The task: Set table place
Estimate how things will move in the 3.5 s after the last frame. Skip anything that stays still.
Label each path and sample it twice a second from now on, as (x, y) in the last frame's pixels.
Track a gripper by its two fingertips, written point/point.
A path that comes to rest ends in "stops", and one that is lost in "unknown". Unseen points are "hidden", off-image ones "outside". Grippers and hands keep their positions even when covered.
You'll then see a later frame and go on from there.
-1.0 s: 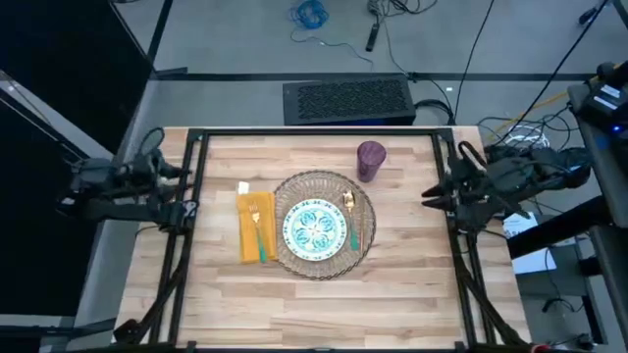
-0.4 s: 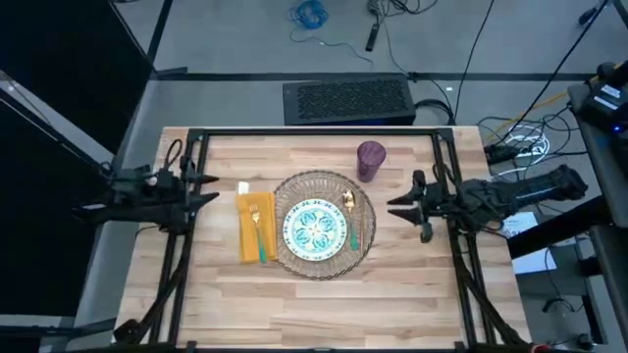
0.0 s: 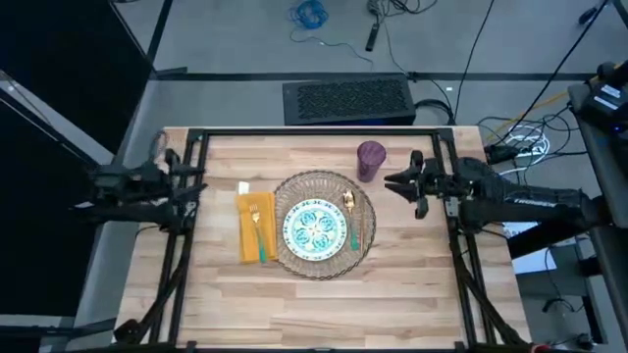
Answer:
left gripper: (205, 171)/(207, 185) (215, 178)/(215, 194) (225, 181)/(225, 195) (232, 183)/(232, 196) (235, 186)/(235, 199) (243, 190)/(243, 203) (246, 193)/(246, 206) (247, 196)/(247, 209)
right gripper: (384, 177)/(385, 185) (389, 181)/(389, 192) (398, 189)/(400, 198) (402, 192)/(404, 201) (402, 193)/(402, 202) (398, 198)/(398, 206) (394, 202)/(395, 210) (391, 205)/(391, 214)

